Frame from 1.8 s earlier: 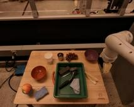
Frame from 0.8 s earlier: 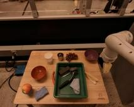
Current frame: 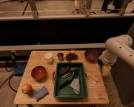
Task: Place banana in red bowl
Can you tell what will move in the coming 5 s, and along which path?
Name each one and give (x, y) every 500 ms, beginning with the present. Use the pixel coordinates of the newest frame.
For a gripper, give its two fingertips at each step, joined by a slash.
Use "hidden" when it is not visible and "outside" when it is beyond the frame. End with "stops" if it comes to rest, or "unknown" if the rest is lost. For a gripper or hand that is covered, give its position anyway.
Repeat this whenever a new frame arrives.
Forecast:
robot's right gripper: (103, 75)/(99, 60) (102, 77)/(98, 62) (101, 78)/(96, 63) (100, 80)/(95, 65) (98, 81)/(93, 66) (96, 82)/(90, 68) (96, 83)/(89, 70) (95, 83)/(88, 70) (95, 84)/(88, 71) (95, 84)/(88, 71) (95, 84)/(88, 72)

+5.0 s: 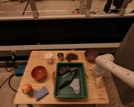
pale yellow banana: (92, 78) (92, 78) (91, 78) (91, 78) (91, 77) (91, 75) (88, 72) (84, 71) (80, 71) (75, 71) (70, 71)
robot's right gripper: (95, 84)/(88, 72) (95, 84)/(89, 72) (95, 84)/(89, 73) (94, 82)/(91, 76) (93, 78)/(93, 77) (93, 75)/(93, 75) (91, 73)/(90, 72) (86, 71)/(86, 70) (81, 71)/(80, 70) (77, 71)/(76, 70) (72, 71)/(71, 70)

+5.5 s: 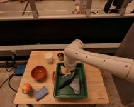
pale yellow banana: (65, 71) (58, 71) (52, 71) (46, 71) (41, 72) (38, 72) (37, 71) stops
robot's right gripper: (67, 71)/(66, 70) (59, 71)/(59, 70) (53, 71)/(53, 71) (48, 72)/(47, 71) (43, 72)/(43, 71) (39, 72)/(39, 72) (37, 71)/(37, 71) (37, 71)/(36, 70) (37, 70)/(36, 70) (37, 71)/(36, 70) (38, 71)/(35, 70)

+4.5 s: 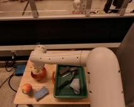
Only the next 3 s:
robot's right gripper: (37, 71)/(36, 70) (38, 71)/(35, 70) (38, 72)/(35, 70) (39, 72)/(35, 70) (40, 73)/(34, 69) stops

